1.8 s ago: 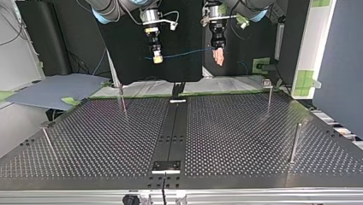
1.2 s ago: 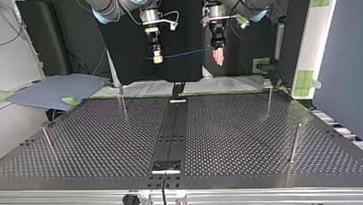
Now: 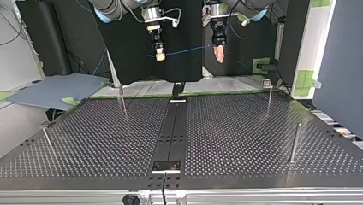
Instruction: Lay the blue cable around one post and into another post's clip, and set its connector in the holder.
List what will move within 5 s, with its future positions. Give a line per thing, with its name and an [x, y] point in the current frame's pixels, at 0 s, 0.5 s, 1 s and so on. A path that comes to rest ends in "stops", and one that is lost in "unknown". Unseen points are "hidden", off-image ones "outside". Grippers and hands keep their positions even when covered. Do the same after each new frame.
blue cable: [196, 48] [196, 48] [196, 48] [197, 51] [198, 58] [200, 69] [208, 78] [221, 84] [236, 91] [243, 94] [249, 103]
robot's left gripper: [219, 52] [219, 52] [219, 52] [217, 49] [219, 53] [224, 68] [240, 84] [265, 86] [289, 93] [300, 99] [316, 116]
robot's right gripper: [160, 57] [160, 57] [160, 57] [161, 61] [160, 66] [156, 81] [158, 87] [166, 91] [173, 98] [182, 102] [187, 104]

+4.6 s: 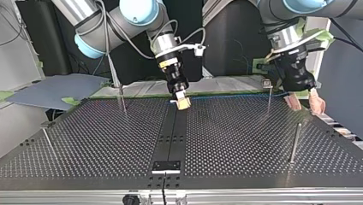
blue cable: [244, 95] [250, 105] [257, 115] [262, 124] [263, 130] [263, 131] [259, 133] [256, 131] [252, 129] [248, 127] [242, 122]
robot's left gripper: [303, 101] [319, 120] [344, 132] [336, 143] [335, 150] [331, 151] [318, 146] [313, 142] [309, 141] [307, 139] [306, 138]
robot's right gripper: [183, 102] [188, 105] [193, 112] [193, 118] [195, 122] [199, 125] [192, 124] [180, 116] [169, 107] [158, 99] [144, 90]

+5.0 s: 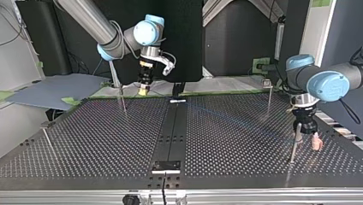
blue cable: [242, 122] [237, 117] [233, 111] [228, 103] [222, 95] [220, 95] [221, 96] stops
robot's right gripper: [144, 90] [131, 81] [120, 73] [109, 64] [98, 69] [90, 71] [94, 75] [93, 74] [92, 78] [96, 80] [94, 77]

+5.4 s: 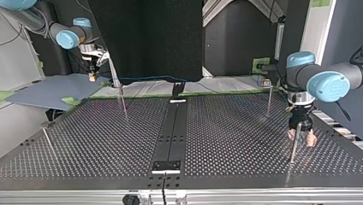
robot's left gripper: [301, 135] [303, 130] [316, 120] [347, 123] [331, 124] [326, 121] [320, 118] [321, 118] [331, 122] [331, 122] [319, 126]

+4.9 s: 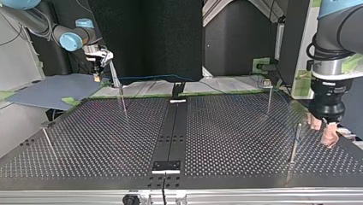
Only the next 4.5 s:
robot's left gripper: [323, 126] [316, 127] [316, 126] [315, 126] [296, 115] [253, 101] [229, 85] [213, 81] [198, 76] [179, 69]

